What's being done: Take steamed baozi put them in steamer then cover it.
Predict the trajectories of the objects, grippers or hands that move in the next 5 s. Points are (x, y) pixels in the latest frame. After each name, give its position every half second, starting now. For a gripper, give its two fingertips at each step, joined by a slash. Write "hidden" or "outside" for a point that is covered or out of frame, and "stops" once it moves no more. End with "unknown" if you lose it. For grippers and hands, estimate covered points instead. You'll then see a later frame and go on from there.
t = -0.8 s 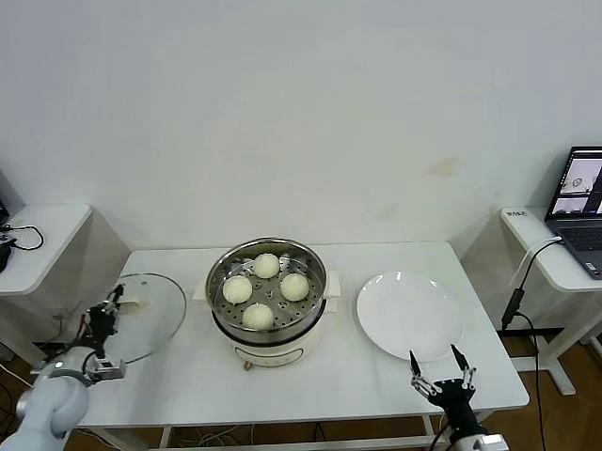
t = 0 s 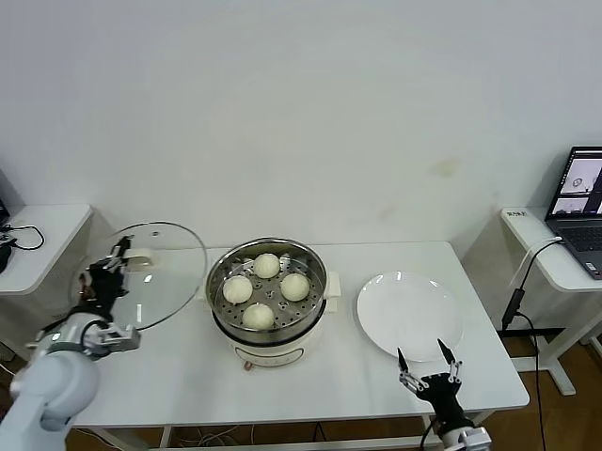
glass lid with white handle: (138, 277) (214, 275) (248, 276) (265, 280) stops
robot's left gripper: (119, 241)/(121, 244) (195, 239)/(196, 242) (237, 241)/(238, 243) (261, 245)/(262, 248) (262, 246)/(263, 248) (263, 249)/(263, 252) (263, 244)/(264, 254) (258, 243)/(263, 269) (243, 259)/(262, 288) (169, 306)/(216, 318) (137, 362)/(186, 361)
robot's right gripper: (440, 340)/(402, 347) (428, 343)/(391, 349) (415, 344)/(378, 351) (414, 345)/(377, 352) (412, 347)/(376, 354) (408, 347)/(372, 355) (407, 347)/(371, 355) (407, 348)/(371, 357) (407, 350)/(371, 359) (410, 351)/(373, 362) (414, 356)/(377, 369)

